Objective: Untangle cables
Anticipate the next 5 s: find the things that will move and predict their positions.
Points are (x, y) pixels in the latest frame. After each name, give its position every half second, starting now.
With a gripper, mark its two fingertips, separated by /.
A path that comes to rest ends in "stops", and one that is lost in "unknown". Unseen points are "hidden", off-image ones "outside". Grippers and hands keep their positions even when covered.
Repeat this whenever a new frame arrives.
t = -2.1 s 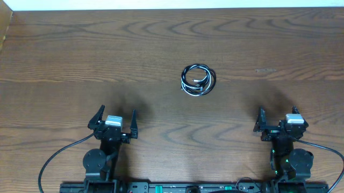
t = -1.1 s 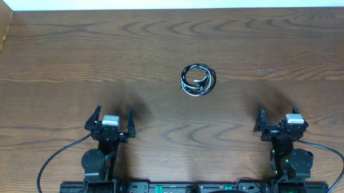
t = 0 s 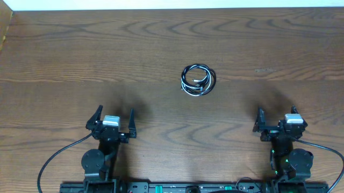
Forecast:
white cable: (196, 81) (196, 81) (196, 81) (196, 81) (196, 81) (195, 81) (195, 83) (195, 77) (191, 65) (189, 57) (193, 59)
thin black cable: (199, 80) (199, 80) (199, 80) (199, 80) (198, 80) (197, 80) (198, 81) (198, 76) (195, 62) (193, 53) (196, 55)
black USB cable: (198, 80) (198, 80) (198, 80) (198, 80) (198, 80) (197, 80) (197, 82) (197, 76) (194, 63) (192, 54) (195, 56)
robot's left gripper: (103, 106)/(132, 111) (109, 100)/(137, 106) (128, 70)/(155, 74) (161, 60)/(179, 63) (179, 71)/(191, 73) (177, 77)/(184, 77) (182, 71)/(183, 71) (179, 69)/(180, 68) (172, 60)/(172, 59) (175, 56)/(175, 55) (181, 59)/(182, 58)
robot's right gripper: (259, 108)/(290, 108) (253, 108)/(283, 103) (251, 86)/(280, 82) (243, 83)/(268, 81) (245, 84)/(264, 82) (245, 84)/(263, 83) (244, 82)/(261, 81) (230, 73)/(240, 71) (219, 64)/(225, 59) (208, 54)/(212, 50) (207, 48)/(211, 46)

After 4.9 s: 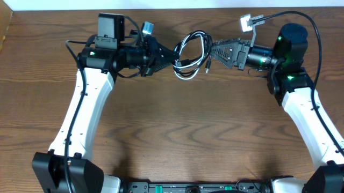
white cable: (191, 57) (201, 63) (197, 82) (188, 86) (183, 84) (187, 79) (188, 78) (188, 80) (183, 82) (187, 78) (193, 73)
thin black cable: (194, 54) (204, 61) (198, 80) (194, 81) (186, 83) (189, 78) (190, 76) (189, 76) (184, 79) (189, 76) (195, 71)
black USB cable: (193, 55) (203, 61) (197, 84) (189, 88) (184, 85) (187, 80) (189, 78) (189, 79) (183, 81) (187, 78) (193, 73)
robot's left gripper: (178, 57)/(178, 57) (185, 61)/(185, 61) (178, 76)/(179, 76) (172, 76)/(173, 77) (173, 71)/(174, 71) (174, 65)/(175, 65) (178, 65)/(179, 65) (179, 64)/(180, 63) (168, 73)/(169, 73) (181, 69)/(181, 69) (185, 61)/(186, 60)
robot's right gripper: (208, 49)/(212, 46) (212, 51)/(212, 51) (222, 57)/(222, 57) (227, 49)/(227, 49) (205, 68)/(211, 66) (189, 66)/(194, 67) (179, 59)/(183, 61) (184, 71)/(184, 71) (214, 58)/(214, 58) (211, 65)/(216, 66) (190, 58)/(197, 62)

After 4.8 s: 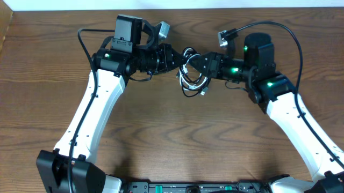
white cable: (193, 74) (194, 72) (186, 73) (189, 75) (198, 89) (196, 105) stops
thin black cable: (195, 71) (195, 71) (186, 71) (189, 73) (199, 88) (197, 106) stops
black USB cable: (193, 73) (193, 73) (185, 71) (188, 73) (198, 89) (197, 106) stops
robot's left gripper: (184, 60)/(185, 60) (187, 62)/(188, 61) (188, 60)/(189, 60) (182, 62)/(183, 61) (193, 80)/(195, 79) (167, 82)/(177, 83) (183, 86)/(192, 88) (178, 95)/(185, 96) (182, 92)/(187, 93) (185, 96)/(190, 98) (187, 99)/(188, 99)
robot's right gripper: (190, 61)/(197, 63) (189, 52)/(195, 56) (184, 55)/(188, 58) (210, 71)/(216, 74) (242, 82)/(250, 87) (229, 88)/(243, 94) (231, 88)/(245, 93) stops

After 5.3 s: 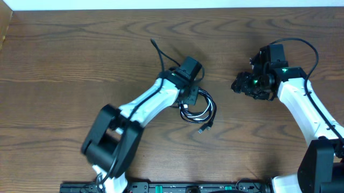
white cable: (197, 106) (197, 106) (199, 107) (201, 109) (197, 106) (186, 100) (181, 99) (181, 100) (182, 102) (184, 97) (184, 86)
thin black cable: (198, 107) (198, 107) (201, 109) (203, 110) (199, 108) (190, 104) (188, 103) (188, 103) (189, 104) (189, 99) (189, 86)
black USB cable: (198, 107) (198, 107) (200, 109) (203, 110) (198, 108) (189, 104) (186, 103) (186, 103) (187, 104) (188, 99) (187, 87)
robot's left gripper: (188, 96)/(188, 96) (183, 95)/(190, 96) (184, 103)/(189, 103) (191, 106)/(192, 106) (192, 79)/(193, 79) (163, 76)/(164, 76) (154, 93)/(161, 93) (168, 78)/(178, 80) (174, 90)/(182, 93) (178, 90)/(179, 90) (184, 67)/(185, 67)
robot's right gripper: (233, 87)/(247, 91) (233, 86)/(247, 91) (233, 86)/(247, 91) (233, 87)/(247, 91) (233, 87)/(247, 91) (226, 89)/(241, 92) (225, 89)/(240, 92) (225, 89)/(240, 92) (224, 89)/(240, 92) (219, 82)/(231, 84) (206, 71)/(214, 72)

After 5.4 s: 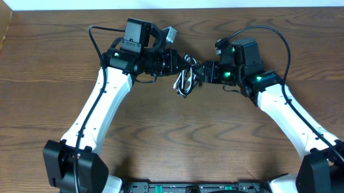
white cable: (185, 76) (185, 74) (187, 73) (191, 73) (182, 73) (159, 86) (171, 73) (186, 58) (188, 58) (203, 70) (187, 83)
thin black cable: (188, 76) (189, 74) (189, 73) (195, 74) (210, 74) (185, 91) (187, 89) (200, 79) (198, 80) (223, 83) (232, 86)
black USB cable: (187, 76) (187, 74) (188, 74) (191, 74) (183, 73) (162, 87) (172, 74) (186, 57) (188, 58) (204, 70) (190, 75)
robot's left gripper: (187, 65)/(188, 65) (188, 62)/(189, 62) (190, 63)/(191, 63) (195, 64)/(196, 64) (158, 69)/(159, 69) (155, 74)/(156, 74) (174, 58)/(175, 58) (188, 41)/(188, 41) (195, 44)/(195, 44) (178, 58)/(179, 58) (155, 70)/(156, 70)
robot's right gripper: (194, 69)/(203, 70) (195, 59)/(202, 63) (190, 60)/(197, 65) (195, 74)/(195, 74) (230, 67)/(230, 67) (274, 77)/(274, 77) (251, 61)/(264, 65) (205, 60)/(214, 61) (187, 63)/(190, 64) (242, 81)/(242, 81) (270, 91)/(270, 91)

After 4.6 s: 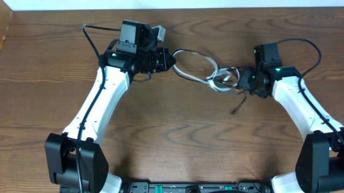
white cable: (207, 73) (182, 85) (166, 76) (139, 74) (124, 76) (164, 84) (181, 88) (180, 84) (180, 80) (180, 77) (180, 74)
thin black cable: (230, 84) (233, 87) (236, 86) (250, 88) (272, 85) (315, 58) (337, 62) (336, 70) stops
black USB cable: (207, 73) (185, 75) (172, 64) (142, 66) (125, 72) (176, 83) (197, 87) (195, 83) (193, 76) (191, 70) (189, 63)
robot's left gripper: (173, 61)/(174, 61) (152, 70)/(153, 70) (136, 56)/(137, 56) (103, 26)/(104, 26) (149, 41)/(150, 41) (190, 62)/(191, 63) (199, 68)/(200, 68) (200, 66)/(201, 67) (177, 41)/(178, 41) (180, 32)/(181, 32) (178, 31)/(178, 30)
robot's right gripper: (247, 84)/(247, 84) (275, 93)/(275, 93) (293, 95)/(293, 95) (314, 103)/(314, 103) (291, 70)/(291, 70) outside outside (342, 35)/outside (229, 52)/(245, 53) (186, 76)/(196, 68) (192, 69)/(202, 64)

